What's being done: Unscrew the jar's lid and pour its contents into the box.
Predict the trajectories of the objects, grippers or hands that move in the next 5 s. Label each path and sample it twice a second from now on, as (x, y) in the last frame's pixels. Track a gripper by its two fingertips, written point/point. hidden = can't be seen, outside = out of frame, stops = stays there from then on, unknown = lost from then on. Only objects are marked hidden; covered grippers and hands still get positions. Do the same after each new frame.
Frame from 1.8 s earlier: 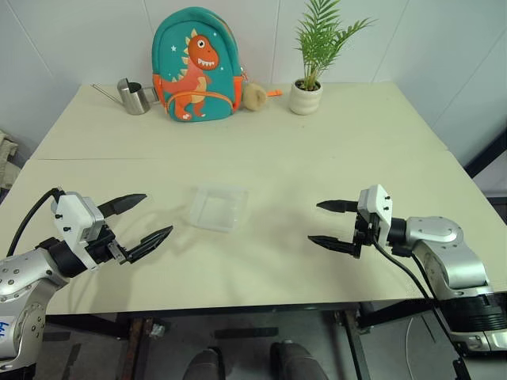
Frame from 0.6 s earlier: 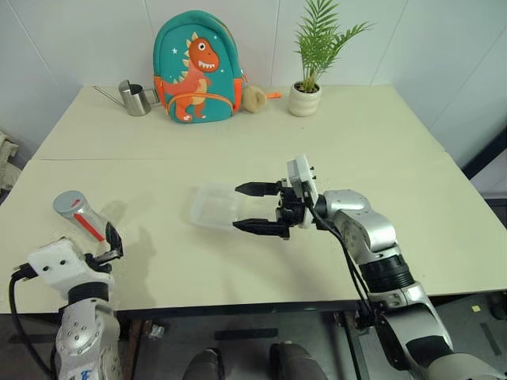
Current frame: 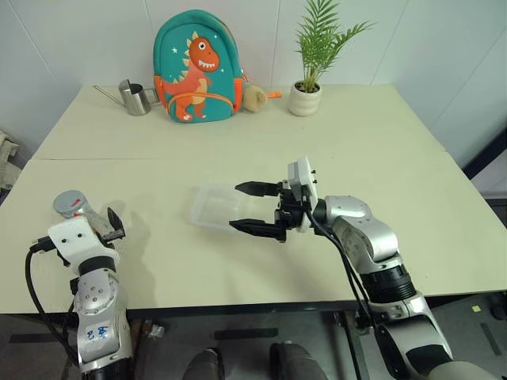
silver jar with red stripe: (84, 218) (84, 218) (81, 217) (151, 191) (179, 199) (193, 204) (205, 205) (213, 208) (202, 206) stops
grey lid with red arrow: (70, 203) (70, 203) (67, 203) (140, 169) (174, 178) (189, 182) (200, 182) (208, 183) (198, 181) stops
left gripper: (63, 219)/(109, 207) (59, 207)/(103, 194) (58, 207)/(85, 198) (143, 170)/(172, 181) (175, 178)/(199, 195) (190, 181)/(212, 201) (205, 183)/(227, 203) (215, 185)/(237, 208) (206, 184)/(227, 205) stops
right gripper: (234, 188)/(229, 222) (238, 191)/(231, 225) (241, 192)/(231, 226) (229, 149)/(215, 183) (204, 161)/(189, 196) (189, 166)/(177, 195) (192, 164)/(189, 193) (196, 165)/(200, 197) (196, 155)/(202, 196) (181, 151)/(183, 197) (173, 149)/(171, 194)

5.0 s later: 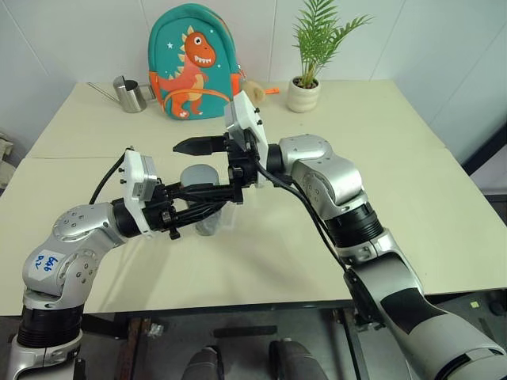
grey lid with red arrow: (200, 179) (197, 184) (198, 183) (200, 183) (197, 181) (193, 182) (195, 181) (200, 178) (200, 180) (200, 186) (201, 189)
right gripper: (173, 149)/(171, 194) (245, 132)/(240, 166) (213, 145)/(210, 183) (188, 154)/(186, 195) (213, 146)/(209, 184) (234, 136)/(232, 171) (217, 142)/(214, 178) (185, 155)/(179, 195) (204, 150)/(199, 190) (216, 149)/(216, 189) (199, 158)/(200, 199)

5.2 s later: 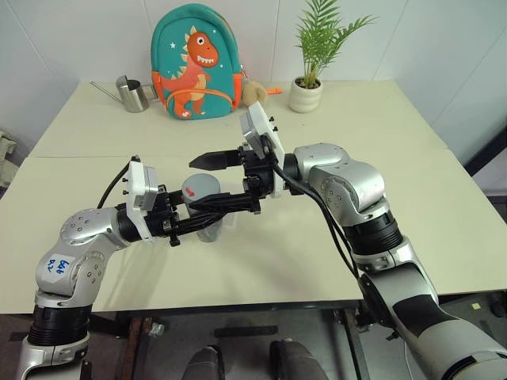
silver jar with red stripe: (204, 211) (204, 208) (203, 210) (194, 207) (175, 180) (170, 171) (183, 159) (195, 144) (200, 148) (174, 165) (116, 176)
grey lid with red arrow: (201, 189) (200, 184) (265, 146) (301, 193) (304, 197) (308, 199) (312, 199) hidden hidden hidden hidden
left gripper: (207, 191)/(228, 212) (206, 188)/(227, 208) (204, 191)/(225, 212) (196, 188)/(217, 207) (174, 163)/(198, 176) (167, 157)/(191, 170) (182, 151)/(204, 163) (201, 138)/(218, 142) (206, 146)/(223, 152) (169, 157)/(190, 151) (102, 166)/(131, 162)
right gripper: (189, 165)/(188, 206) (186, 168)/(185, 196) (257, 138)/(249, 150) (300, 184)/(288, 195) (294, 172)/(282, 195) (281, 181)/(271, 212) (272, 191)/(262, 223) (265, 192)/(255, 224) (262, 191)/(251, 222) (261, 192)/(250, 223) (265, 188)/(254, 218)

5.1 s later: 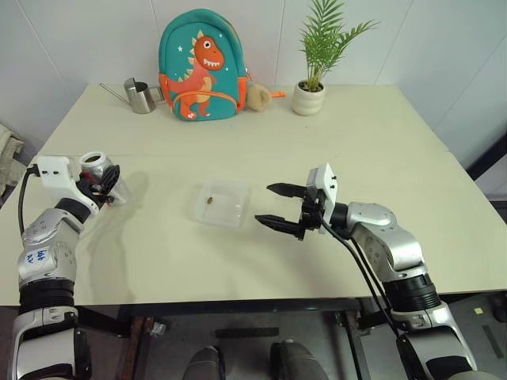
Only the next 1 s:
silver jar with red stripe: (105, 178) (101, 194) (95, 196)
left gripper: (89, 168)/(119, 165) (87, 180)/(120, 177) (72, 205)/(109, 212)
right gripper: (266, 187)/(254, 217) (272, 178)/(258, 209) (273, 178)/(261, 210)

